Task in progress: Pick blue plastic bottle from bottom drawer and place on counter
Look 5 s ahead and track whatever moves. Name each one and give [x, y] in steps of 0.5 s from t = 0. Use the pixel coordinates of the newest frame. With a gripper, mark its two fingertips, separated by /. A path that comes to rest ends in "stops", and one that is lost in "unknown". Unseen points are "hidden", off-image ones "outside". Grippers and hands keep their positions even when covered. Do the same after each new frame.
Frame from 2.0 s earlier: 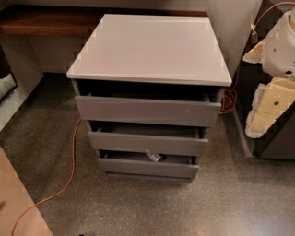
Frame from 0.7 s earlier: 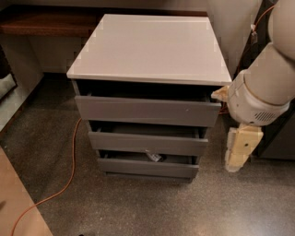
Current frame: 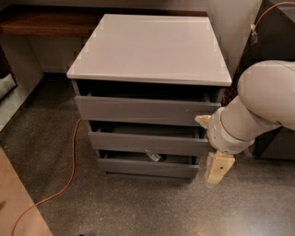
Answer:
robot gripper: [195, 118]/[210, 185] [189, 125]/[200, 188] [182, 132]/[191, 192] [176, 137]/[184, 193] [173, 139]/[181, 192] [169, 141]/[178, 190] [164, 146]/[172, 191] [162, 147]/[168, 192] [158, 150]/[163, 194] [156, 155]/[161, 197] [156, 158]/[159, 199]

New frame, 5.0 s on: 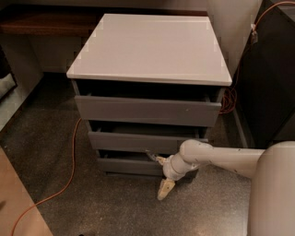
robot gripper: [156, 158]/[159, 199] [157, 158]/[160, 198] [158, 158]/[160, 196] [158, 159]/[160, 195] [158, 159]/[160, 195] [159, 158]/[161, 192] [162, 157]/[162, 190] [163, 157]/[162, 190] [163, 156]/[161, 188] [163, 157]/[160, 186] [161, 160]/[159, 180]

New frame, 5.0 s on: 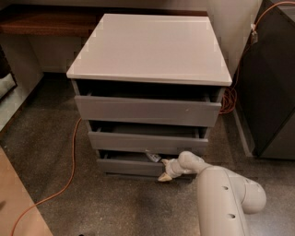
gray drawer: [148, 155] [148, 159] [147, 161] [147, 162] [147, 163] [147, 165] [147, 165] [147, 168] [147, 171] stops
blue plastic bottle: [151, 154] [150, 158] [150, 160] [150, 161] [150, 162] [150, 164] [150, 165] [149, 167] [149, 171] stops
orange soda can: hidden hidden [122, 148] [122, 149] [122, 150] [121, 152] [121, 153] [121, 155] [120, 159] stops
white bowl: hidden hidden [175, 152] [175, 153] [175, 154] [175, 155] [175, 156] [176, 159] [176, 162] stops
robot gripper: [161, 160]/[159, 180] [160, 166]/[159, 175] [159, 169]/[159, 177] [159, 170]/[158, 179] [159, 172]/[158, 181] [158, 173]/[157, 183] [158, 174]/[157, 183] [158, 177]/[156, 188] [158, 177]/[155, 198] [158, 170]/[155, 202] [157, 165]/[153, 201]

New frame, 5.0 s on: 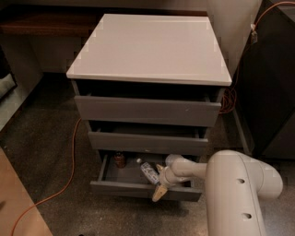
gray drawer: [147, 171] [147, 171] [147, 171] [147, 171] [147, 171] [147, 171] [147, 171] [147, 172] [147, 174] [147, 176] [147, 179]
blue plastic bottle: [149, 172] [149, 172] [149, 172] [149, 172] [150, 172] [150, 172] [150, 172] [150, 173] [150, 175] [149, 177] [149, 182]
orange soda can: [120, 159] [120, 159] [120, 159] [120, 159] [120, 159] [120, 159] [120, 159] [120, 161] [119, 162] [119, 164] [118, 168]
white bowl: [176, 163] [176, 163] [176, 163] [176, 163] [176, 163] [176, 163] [176, 163] [176, 164] [176, 165] [176, 167] [176, 171]
robot gripper: [157, 165]/[153, 201] [154, 171]/[152, 187] [154, 175]/[154, 177] [157, 176]/[157, 178] [161, 177]/[161, 180] [164, 180]/[164, 182] [166, 181]/[165, 183] [166, 183]/[165, 185] [165, 185]/[164, 187] [164, 187]/[163, 189] [164, 192]/[163, 195]

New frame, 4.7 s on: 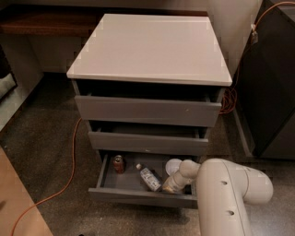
gray drawer: [147, 176] [147, 181] [147, 185] [146, 189] [146, 192] stops
blue plastic bottle: [149, 178] [149, 184] [149, 190] [149, 195] [149, 199] stops
orange soda can: [119, 165] [118, 170] [117, 175] [116, 179] [115, 183] stops
white bowl: [176, 168] [176, 173] [176, 179] [176, 184] [176, 187] stops
robot gripper: [163, 188]/[163, 190] [164, 195]/[164, 197] [165, 202]/[165, 205] [166, 207]/[165, 210] [165, 210]/[165, 213] [157, 203]/[157, 206] [150, 195]/[149, 198] [148, 191]/[145, 196] [152, 189]/[142, 201] [157, 186]/[139, 207] [160, 185]/[137, 207]

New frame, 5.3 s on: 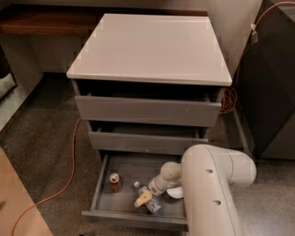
blue plastic bottle: [149, 199] [149, 199] [149, 199] [147, 200] [147, 198] [148, 195] [150, 192] [149, 188] [146, 183] [145, 180] [144, 176]
robot gripper: [162, 184]/[136, 206] [161, 184]/[133, 205] [159, 185]/[131, 205] [152, 191]/[137, 202] [150, 191]/[140, 199] [150, 187]/[141, 196] [151, 184]/[142, 193] [148, 178]/[142, 189] [144, 172]/[139, 186] [144, 168]/[138, 183] [142, 164]/[137, 179]

